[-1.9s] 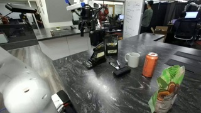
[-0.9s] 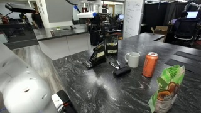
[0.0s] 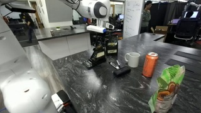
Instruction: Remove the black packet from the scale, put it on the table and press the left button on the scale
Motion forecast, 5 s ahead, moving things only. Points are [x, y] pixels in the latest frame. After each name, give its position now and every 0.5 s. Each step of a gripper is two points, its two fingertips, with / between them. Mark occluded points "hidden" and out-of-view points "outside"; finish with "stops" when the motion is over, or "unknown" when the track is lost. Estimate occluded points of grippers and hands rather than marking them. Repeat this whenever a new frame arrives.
black packet with wide label: [99, 53] [99, 54] [99, 53] [99, 57] [98, 61] [102, 69] [103, 71] stops
gripper: [103, 51]/[97, 49] [100, 51]/[98, 50] [100, 50]/[100, 50] [99, 54]/[98, 54] [97, 59]/[96, 58] [102, 64]/[100, 63] [103, 57]/[97, 56] [99, 46]/[93, 47] [98, 54]/[95, 54] [93, 53]/[93, 53] [93, 52]/[93, 52]

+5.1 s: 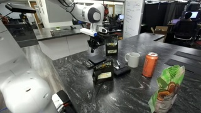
gripper: [93, 52]/[93, 52] [91, 54]/[91, 54] [89, 56]/[89, 56] [87, 57]/[87, 57] [86, 59]/[86, 59] [86, 61]/[86, 61] [86, 60]/[86, 60] [86, 61]/[86, 61] [86, 61]/[86, 61] [87, 59]/[87, 59] [91, 56]/[91, 56]

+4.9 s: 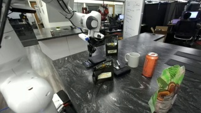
gripper: [91, 57]/[91, 57] [96, 54]/[96, 54] [98, 50]/[98, 50] [98, 50]/[98, 50] [98, 50]/[98, 50] [99, 46]/[97, 46] [100, 35]/[95, 34] [103, 30]/[98, 29] [104, 28]/[101, 24] [108, 28]/[107, 24] [110, 35]/[111, 30]

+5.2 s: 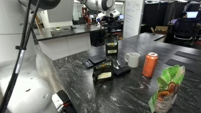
tall black coffee packet: [111, 45] [111, 45] [111, 45] [111, 42] [106, 37] [100, 38] [95, 43] [95, 46] [97, 48] stops
gripper: [110, 36]/[110, 32] [110, 38]/[110, 35] [110, 39]/[110, 38] [109, 35]/[109, 35] [103, 30]/[103, 30] [98, 29]/[98, 29] [94, 34]/[94, 34] [93, 36]/[93, 36] [96, 39]/[96, 39] [98, 39]/[98, 39] [95, 39]/[95, 39]

